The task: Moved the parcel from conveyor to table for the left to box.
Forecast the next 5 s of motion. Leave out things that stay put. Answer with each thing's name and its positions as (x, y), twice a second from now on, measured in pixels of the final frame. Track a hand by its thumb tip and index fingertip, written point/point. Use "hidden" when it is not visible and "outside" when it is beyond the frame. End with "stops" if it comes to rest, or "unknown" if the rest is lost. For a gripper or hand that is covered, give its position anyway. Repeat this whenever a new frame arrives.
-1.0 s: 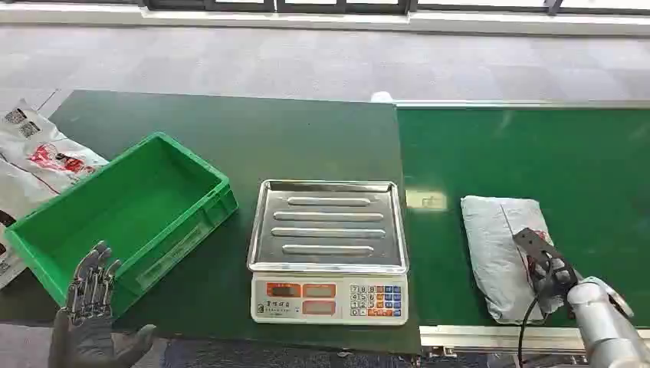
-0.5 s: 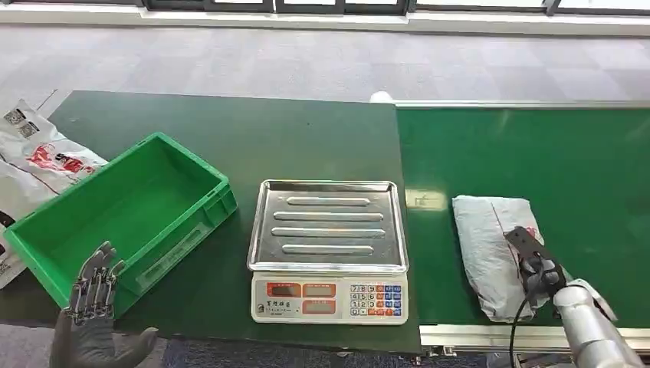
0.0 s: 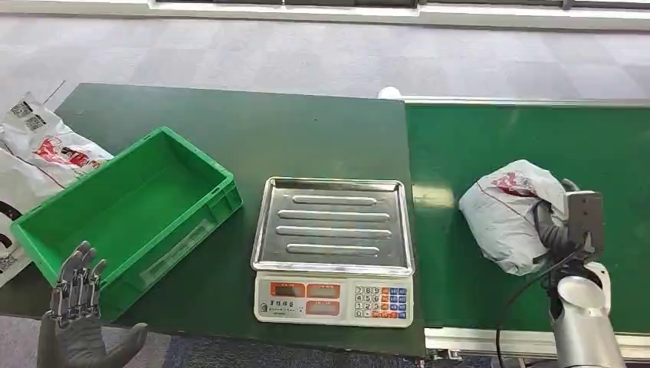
white plastic parcel with red print: (514, 217) (523, 208) (530, 202) (396, 161) (287, 181) (296, 226) (315, 234) (327, 235) (327, 235) (329, 235) (333, 237)
white plastic parcel with red print: hidden hidden hidden hidden (648, 203) (645, 213) (641, 222) (639, 229) (635, 237) (631, 244) (628, 250)
left robot hand: (143, 326)/(105, 262) (140, 327)/(100, 265) (140, 327)/(96, 265) (157, 322)/(119, 259) (185, 304)/(153, 238) (194, 302)/(167, 239) (196, 313)/(169, 248) (191, 330)/(154, 262) (229, 275)/(196, 204) (284, 237)/(267, 168) (333, 235)/(324, 174)
right robot hand: (539, 205)/(565, 181) (541, 187)/(572, 155) (547, 180)/(584, 142) (410, 129)/(436, 61) (279, 135)/(270, 48) (290, 199)/(296, 144) (339, 209)/(350, 167) (411, 185)/(439, 126) (462, 199)/(534, 139) (506, 221)/(631, 179) (498, 244)/(623, 204)

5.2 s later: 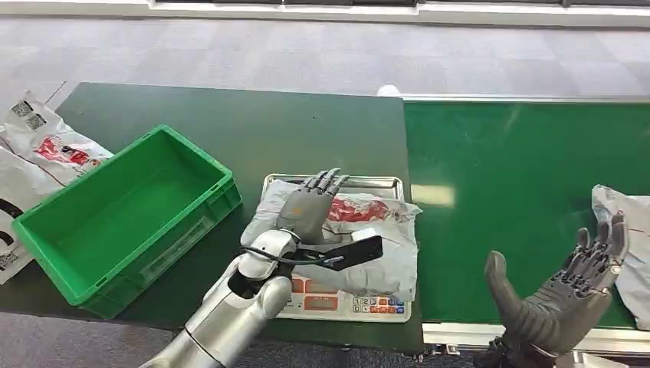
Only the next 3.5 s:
white plastic parcel with red print: (335, 238) (331, 233) (328, 230) (317, 209) (303, 183) (120, 150) (67, 170) (114, 202)
white plastic parcel with red print: (627, 252) (622, 254) (617, 255) (613, 255) (608, 255) (604, 256) (599, 257) (594, 257)
left robot hand: (352, 234)/(347, 177) (346, 229)/(346, 206) (343, 228)/(341, 210) (317, 205)/(309, 185) (285, 177)/(270, 153) (75, 139)/(53, 118) (33, 159)/(12, 137) (58, 181)/(15, 141)
right robot hand: (495, 253)/(620, 213) (490, 242)/(611, 204) (488, 240)/(606, 201) (492, 243)/(612, 208) (498, 247)/(620, 217) (496, 256)/(617, 220) stops

